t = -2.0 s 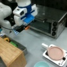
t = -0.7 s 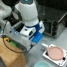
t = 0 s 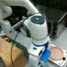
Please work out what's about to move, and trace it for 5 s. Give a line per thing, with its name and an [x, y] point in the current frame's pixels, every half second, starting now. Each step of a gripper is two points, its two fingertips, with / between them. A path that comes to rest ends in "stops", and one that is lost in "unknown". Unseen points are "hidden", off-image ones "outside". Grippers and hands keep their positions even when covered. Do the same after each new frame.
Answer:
gripper: [40, 63]/[45, 54] outside/[45, 65] outside/[45, 65] outside/[47, 62] outside/[48, 63] outside/[47, 65] outside/[47, 66] outside/[47, 66] outside/[46, 66] outside outside

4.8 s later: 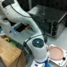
gripper: outside outside outside/[44, 63] [43, 62]/[46, 59] [48, 53]/[50, 50] [52, 50]/[54, 46] [55, 50]/[56, 47] [55, 52]/[57, 49] [54, 54]/[58, 47] [54, 55]/[58, 47] [54, 51]/[58, 44]

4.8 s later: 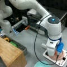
gray drawer: [14, 45] [14, 45] [14, 45] [14, 45] [14, 45] [14, 45] [14, 45] [14, 45] [14, 45] [14, 45] [16, 44]
green toy cucumber: [14, 44] [14, 44] [14, 44] [14, 44] [14, 44] [14, 44] [14, 44] [14, 44] [14, 44] [14, 44] [16, 43]
gripper: [54, 53]/[58, 46] [54, 48]/[58, 41] [45, 43]/[50, 36] [32, 40]/[38, 35] [23, 40]/[29, 35] [19, 38]/[26, 33] [16, 42]/[23, 36] [16, 43]/[23, 37] [16, 44]/[22, 38] [16, 44]/[22, 38] [18, 40]/[24, 35]

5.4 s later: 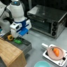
gripper: [21, 38]/[27, 34] [22, 39]/[28, 34] [21, 39]/[28, 35] [19, 40]/[26, 35] [22, 38]/[28, 33] [29, 35]/[34, 30] [37, 37]/[42, 31] [46, 40]/[50, 34] [50, 46]/[55, 39] [52, 50]/[56, 43] [52, 52]/[56, 45]

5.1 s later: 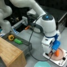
orange toy carrot: [56, 52] [56, 52] [56, 52] [56, 52] [56, 52] [57, 52] [56, 50] [55, 44] [50, 39] [44, 35] [38, 33]
gripper: [52, 52]/[56, 45] [52, 53]/[57, 46] [52, 54]/[57, 48] [52, 54]/[57, 48] [53, 54]/[57, 48] [54, 52]/[56, 49] [54, 51]/[56, 49] [52, 45]/[54, 42] [47, 39]/[48, 36] [42, 36]/[42, 33] [37, 35]/[35, 32]

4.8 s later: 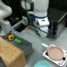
orange toy carrot: [41, 34] [34, 33] [33, 33] [29, 36] [24, 40] [21, 41] [21, 43] [22, 45] stops
gripper: [39, 36]/[38, 33] [34, 34]/[31, 32] [33, 35]/[30, 33] [30, 38]/[26, 36] [25, 41]/[22, 39] [22, 43]/[19, 41] [22, 42]/[19, 40] [24, 43]/[17, 39] [25, 42]/[17, 38] [28, 40]/[23, 35] [34, 36]/[33, 31]

